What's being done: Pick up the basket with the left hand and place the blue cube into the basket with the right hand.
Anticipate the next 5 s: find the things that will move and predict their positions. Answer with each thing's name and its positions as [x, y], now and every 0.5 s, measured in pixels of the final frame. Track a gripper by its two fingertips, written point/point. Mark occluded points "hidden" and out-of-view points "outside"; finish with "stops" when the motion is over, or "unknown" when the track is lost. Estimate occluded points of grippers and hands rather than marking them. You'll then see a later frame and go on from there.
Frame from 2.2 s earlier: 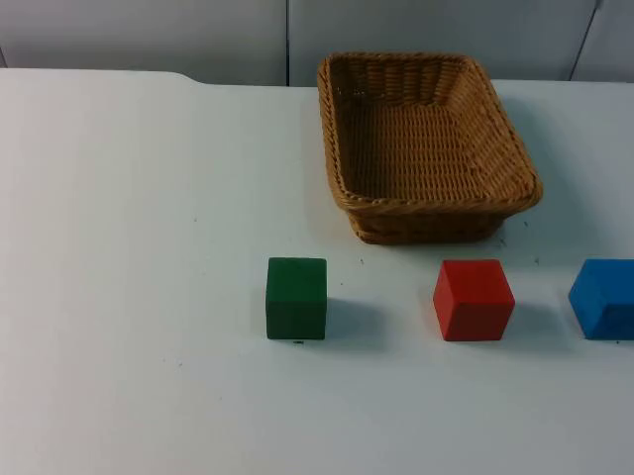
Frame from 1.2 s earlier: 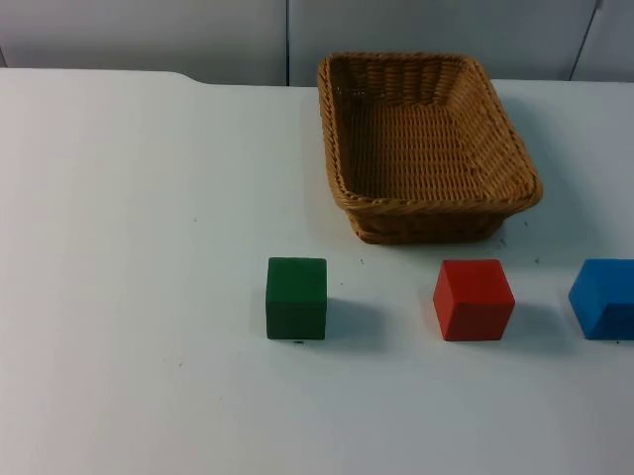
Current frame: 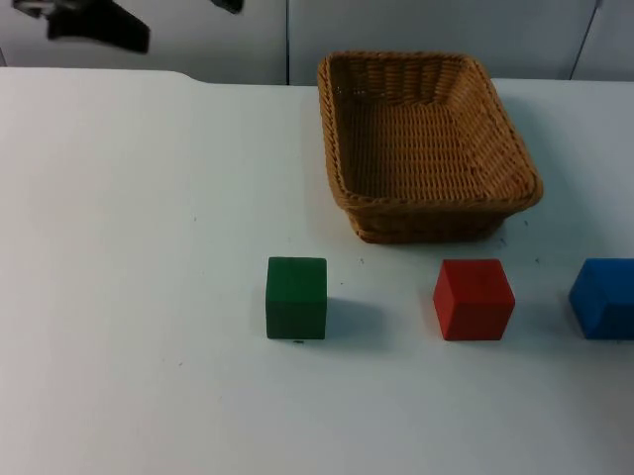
wicker basket: [424, 148] [424, 148] [424, 148] [424, 148] [424, 148] [424, 148] [430, 144] [435, 146] [432, 145] [430, 94] [428, 31]
left gripper: [148, 43]/[240, 7] [271, 122]/[350, 94] [316, 167]/[394, 147] [324, 182]/[401, 163] [330, 180]/[392, 162] [336, 176]/[386, 159] [343, 166]/[373, 156] [347, 153]/[364, 148] [346, 143]/[357, 139] [339, 93]/[352, 88] [331, 31]/[347, 27]

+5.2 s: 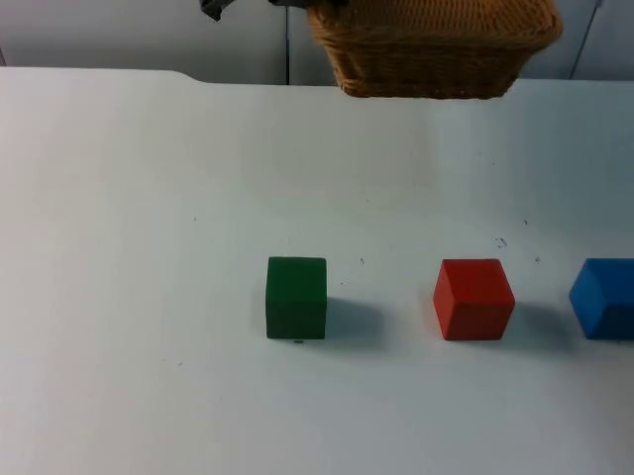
wicker basket: [428, 6] [394, 57] [256, 120] [170, 168] [174, 179] [177, 187] [181, 190] [183, 191] stops
left gripper: [328, 7]/[345, 2] [286, 71]/[305, 63] [141, 134]/[163, 124] [50, 183]/[74, 172] [54, 192]/[78, 181] [57, 199]/[81, 188] [61, 202]/[85, 191] [63, 202]/[87, 191] stops
right gripper: outside outside outside outside outside outside [582, 259]/[632, 259] [575, 302]/[632, 300] [591, 303]/[632, 300] outside outside

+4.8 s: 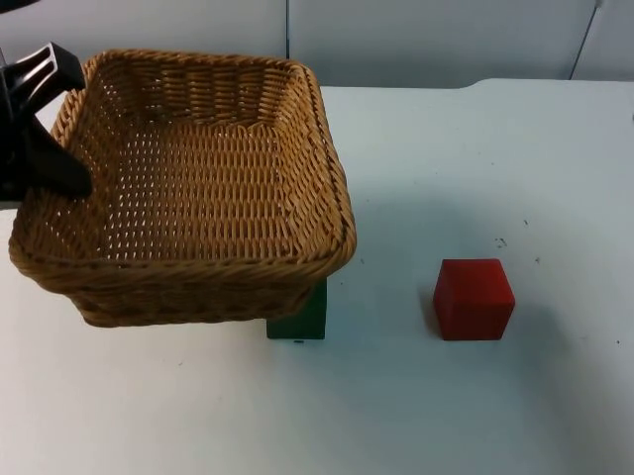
wicker basket: [186, 188] [186, 188] [186, 188] [186, 190] [186, 192] [185, 196] [183, 200] [135, 206] [98, 216] [102, 238] [101, 249]
blue cube: hidden hidden [266, 0] [234, 93] [202, 185] [201, 185] [200, 185] [149, 194] [110, 205] [117, 227] [116, 238]
left gripper: [65, 201]/[90, 189] [65, 201]/[90, 189] [65, 201]/[90, 189] [66, 202]/[91, 190] [66, 203]/[91, 192] [65, 205]/[90, 194] [63, 206]/[87, 195] outside outside [0, 253]/[9, 245] [0, 273]/[8, 264]
right gripper: outside outside outside outside [171, 203]/[236, 175] [168, 146]/[248, 116] [163, 52]/[269, 17] outside outside outside outside

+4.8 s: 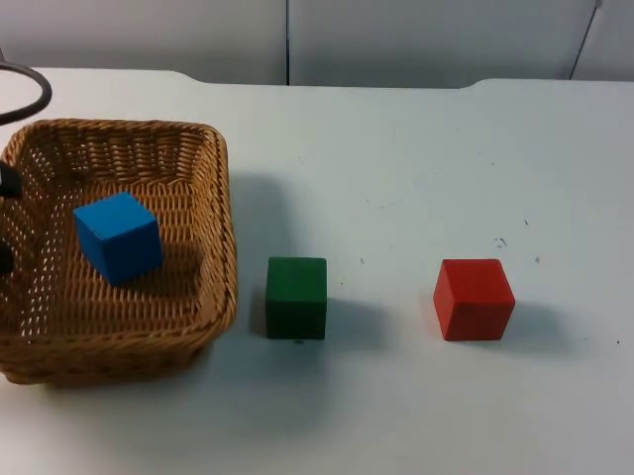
left gripper: [0, 272]/[11, 263] [0, 274]/[4, 265] [0, 267]/[22, 245] outside outside outside outside outside outside outside outside

